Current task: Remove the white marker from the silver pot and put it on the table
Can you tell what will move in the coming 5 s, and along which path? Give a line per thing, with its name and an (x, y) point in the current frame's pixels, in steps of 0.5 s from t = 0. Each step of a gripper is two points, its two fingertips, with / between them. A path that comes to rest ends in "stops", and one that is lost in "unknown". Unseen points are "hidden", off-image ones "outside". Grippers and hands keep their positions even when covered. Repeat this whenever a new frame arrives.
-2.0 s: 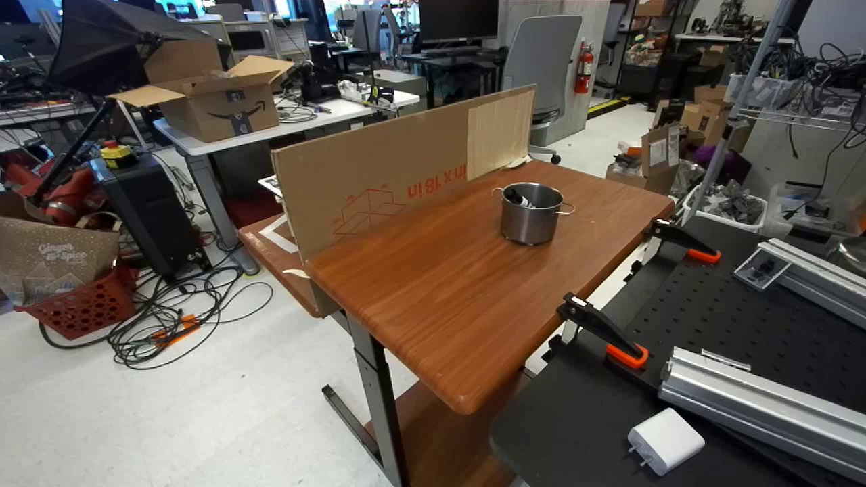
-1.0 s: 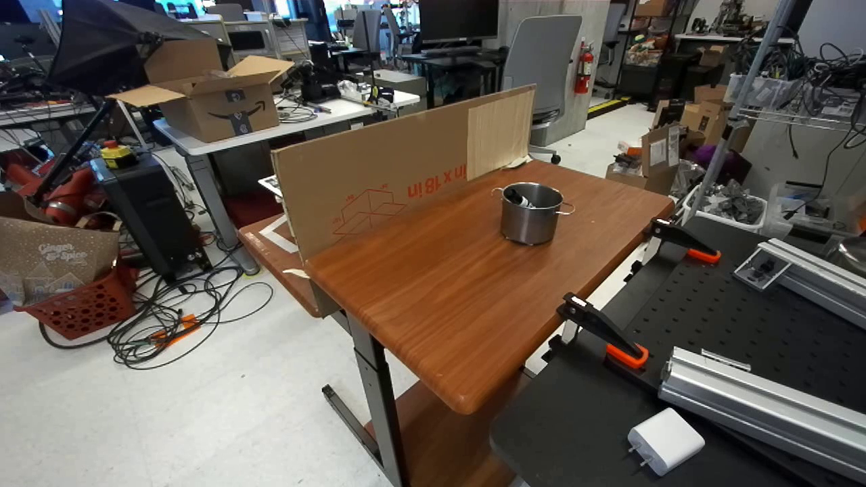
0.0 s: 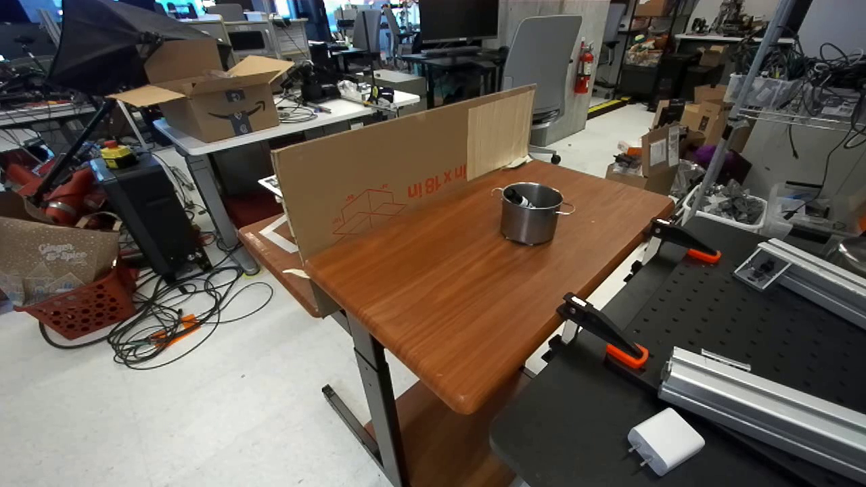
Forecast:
gripper: outside outside (654, 14)/(647, 40) (594, 48)/(610, 76) (562, 72)/(597, 96) (561, 73)/(597, 97) (547, 101)/(598, 123) (539, 122)/(595, 140) (529, 137)/(583, 153) (519, 156)/(569, 170) (504, 176)/(550, 191)

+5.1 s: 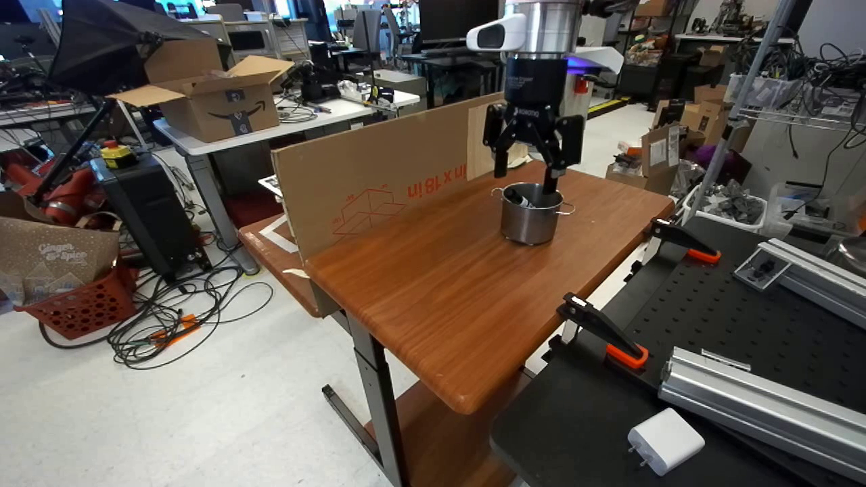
white marker with black cap: (526, 208) (526, 208) (526, 208) (522, 200) (515, 186) (508, 172) (490, 190) (471, 216) (456, 232) (455, 238) (458, 241)
gripper: (502, 178)/(548, 193) (493, 197)/(526, 209) (500, 205)/(509, 209) (499, 205)/(507, 208) (494, 184)/(501, 188) (480, 161)/(489, 165) (458, 181)/(468, 185) (443, 216)/(452, 221) (419, 235)/(427, 240) (417, 252)/(424, 256) (419, 264)/(425, 269)

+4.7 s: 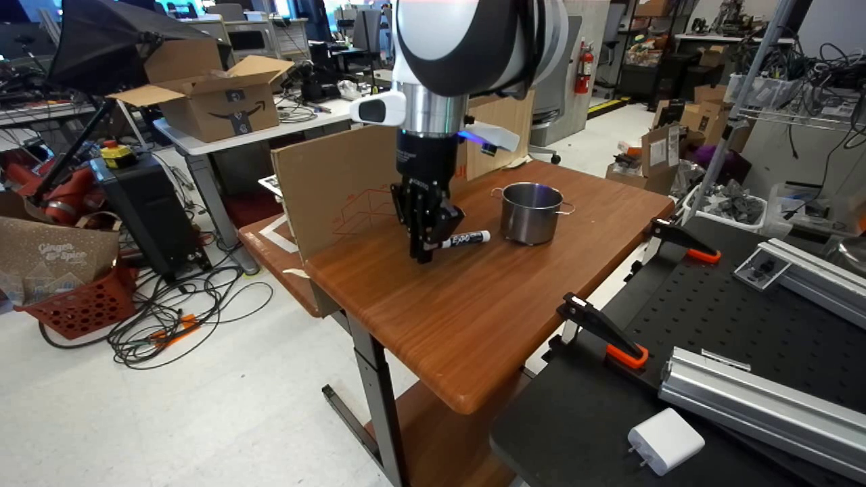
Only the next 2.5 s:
white marker with black cap: (457, 241) (459, 242) (455, 240) (445, 236) stops
gripper: (418, 257)/(425, 262) (417, 264)/(423, 269) (410, 254)/(433, 273) (404, 244)/(436, 270) (399, 242)/(431, 268) (394, 238)/(428, 265)

